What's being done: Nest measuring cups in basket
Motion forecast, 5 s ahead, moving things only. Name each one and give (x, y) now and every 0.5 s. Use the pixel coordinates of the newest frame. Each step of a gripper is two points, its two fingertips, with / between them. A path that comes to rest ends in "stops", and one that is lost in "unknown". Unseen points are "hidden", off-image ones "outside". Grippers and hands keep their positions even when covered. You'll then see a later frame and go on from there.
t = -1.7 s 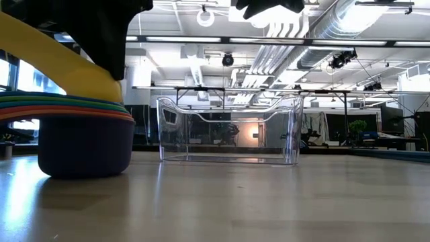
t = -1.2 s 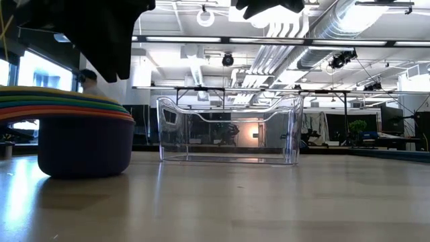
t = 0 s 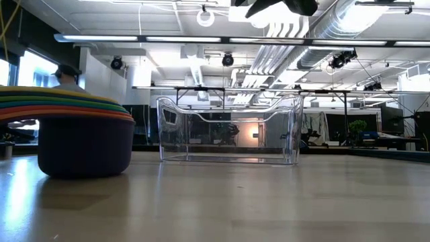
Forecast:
robot's left gripper: outside outside outside outside outside outside outside outside (88, 11)/(92, 7) (57, 24)/(62, 20) (20, 31)/(42, 20)
robot's right gripper: (237, 7)/(245, 17) (251, 12)/(257, 20) outside outside (354, 1)/(346, 12) (352, 37)/(345, 46) (348, 49)/(342, 57) stops

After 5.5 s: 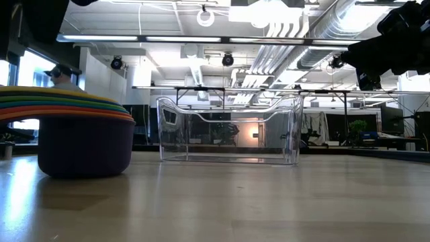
yellow measuring cup: (62, 101) (62, 101) (62, 101) (66, 101) (71, 102) (71, 102) (74, 97) (82, 85) (109, 58) (141, 31) (190, 43)
stack of nested colorful measuring cups: (74, 133) (74, 133) (74, 133) (79, 133) (84, 133) (84, 133) (87, 128) (99, 112) (125, 82) (155, 52) (198, 58)
robot's left gripper: outside/(41, 45) outside/(45, 75) (3, 114)/(47, 111) (17, 126)/(50, 127) (20, 125)/(41, 127) (18, 125)/(37, 127) (26, 121)/(40, 122) (48, 114)/(60, 114) (84, 79)/(93, 73) (118, 55)/(121, 46) (167, 69)/(166, 65)

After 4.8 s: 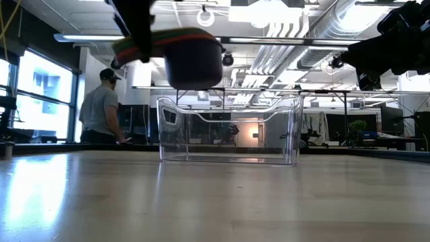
yellow measuring cup: (171, 39) (218, 49) (230, 89) (238, 121) (228, 124) stops
stack of nested colorful measuring cups: (181, 56) (225, 59) (231, 99) (235, 132) (234, 137) stops
robot's left gripper: (146, 61)/(146, 55) (197, 68)/(194, 66) (213, 91)/(210, 91) (215, 112)/(212, 113) (211, 118)/(207, 118) (197, 71)/(196, 59) (155, 39)/(145, 19) (113, 55)/(91, 41) (115, 69)/(97, 65) stops

